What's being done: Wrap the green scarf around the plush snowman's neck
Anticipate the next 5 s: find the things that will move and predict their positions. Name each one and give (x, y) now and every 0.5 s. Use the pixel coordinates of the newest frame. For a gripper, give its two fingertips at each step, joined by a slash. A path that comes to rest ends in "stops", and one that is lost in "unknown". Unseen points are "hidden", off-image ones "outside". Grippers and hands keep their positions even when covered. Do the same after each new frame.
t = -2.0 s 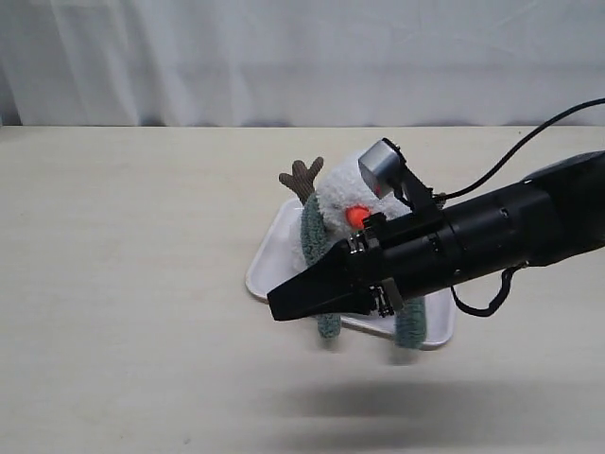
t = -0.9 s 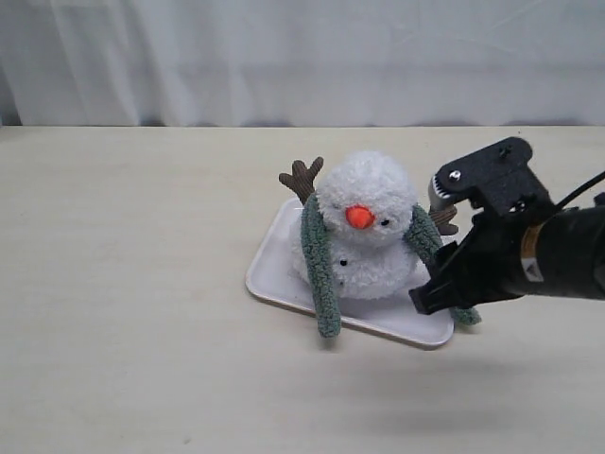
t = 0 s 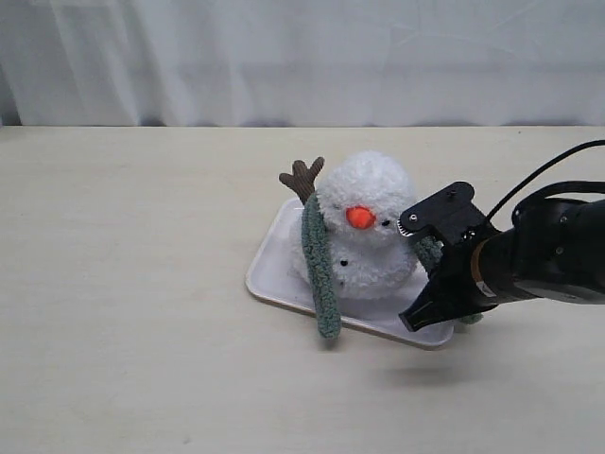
green knitted scarf: (378, 257) (364, 259) (362, 261) (361, 263) (363, 264) (364, 264) (365, 264) (364, 261) (362, 258) (362, 257) (345, 254)
white plush snowman: (362, 227) (362, 227) (362, 227) (362, 227) (362, 227) (362, 227) (362, 227) (359, 224) (355, 220) (354, 219) (333, 216)
white rectangular tray: (354, 271) (354, 271) (354, 271) (354, 271) (354, 271) (354, 271) (354, 271) (352, 269) (349, 267) (349, 267) (330, 262)
robot's right gripper: (432, 289)/(446, 280) (399, 274)/(403, 273) (386, 310)/(389, 309) (374, 314)/(408, 303) (383, 341)/(430, 321) (480, 275)/(531, 274) (442, 273)/(467, 280) (421, 234)/(443, 238) (454, 233)/(478, 235) (458, 266)/(465, 267) (423, 241)/(426, 242)

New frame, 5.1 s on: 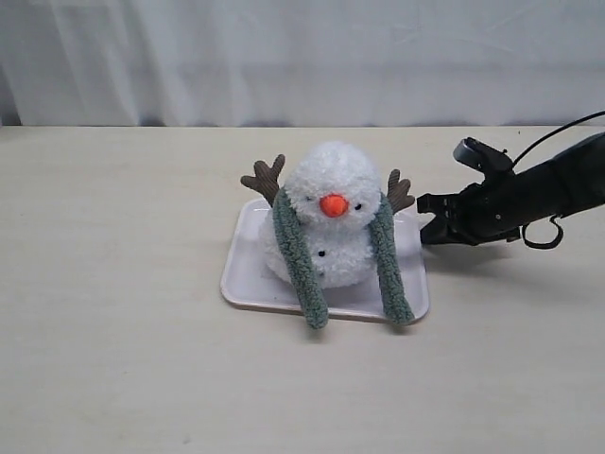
robot's right gripper: (419, 237)/(421, 238) (484, 170)/(487, 170) (581, 49)/(585, 50) outside outside outside outside outside outside outside outside

